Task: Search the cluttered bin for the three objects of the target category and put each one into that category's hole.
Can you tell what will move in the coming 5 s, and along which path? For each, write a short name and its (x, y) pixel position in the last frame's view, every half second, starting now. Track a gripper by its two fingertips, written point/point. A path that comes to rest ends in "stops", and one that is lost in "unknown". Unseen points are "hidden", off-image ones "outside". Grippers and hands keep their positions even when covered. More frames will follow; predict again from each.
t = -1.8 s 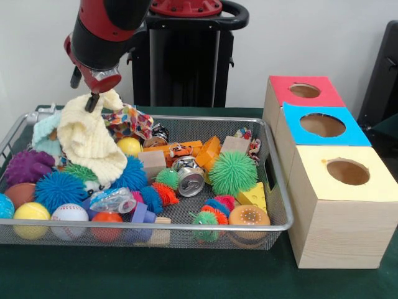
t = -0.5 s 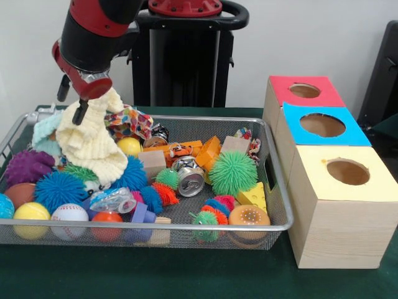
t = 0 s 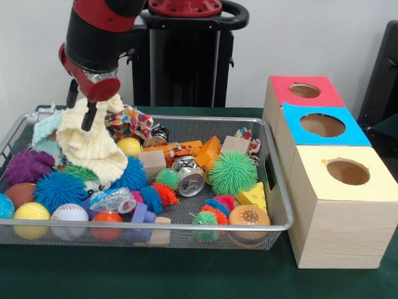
crushed clear plastic bottle: (113, 201) (113, 201) (113, 201) (113, 201) (113, 201) (113, 201) (113, 201) (113, 201) (113, 200) (116, 197) (119, 195)
gripper: (78, 121)/(65, 104) (83, 138)/(70, 122) (89, 158)/(76, 142) (123, 189)/(109, 173) (136, 204)/(123, 188) (124, 201)/(111, 185) (114, 200)/(103, 182) (110, 207)/(99, 190) (111, 210)/(100, 193) (111, 212)/(101, 195) (117, 203)/(107, 186)

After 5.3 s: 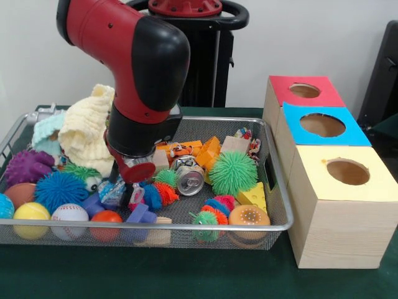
crushed clear plastic bottle: (121, 194) (123, 194) (125, 196) (125, 197) (126, 197) (125, 197) (127, 194) (129, 186) (130, 184) (130, 186) (129, 189)
gripper: (119, 199)/(110, 182) (121, 198)/(112, 180) (123, 202)/(115, 185) (124, 203)/(115, 186) (123, 202)/(115, 187) (122, 202)/(116, 189) (122, 197)/(122, 197) (129, 183)/(129, 183) (129, 181)/(129, 181) (128, 183)/(128, 183) (128, 186)/(128, 186)

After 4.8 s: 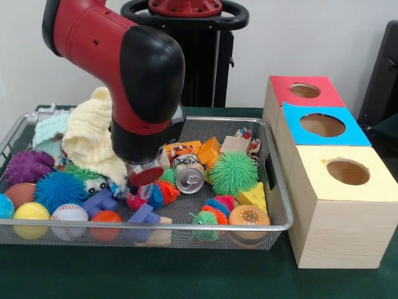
gripper: (128, 186)/(128, 186) (130, 184)/(130, 184) (128, 179)/(128, 179) (118, 187)/(118, 187) (120, 198)/(111, 180) (126, 191)/(118, 174) (123, 195)/(114, 179) (121, 190)/(112, 174) (138, 186)/(129, 169) (130, 183)/(125, 166) (116, 185)/(122, 169)

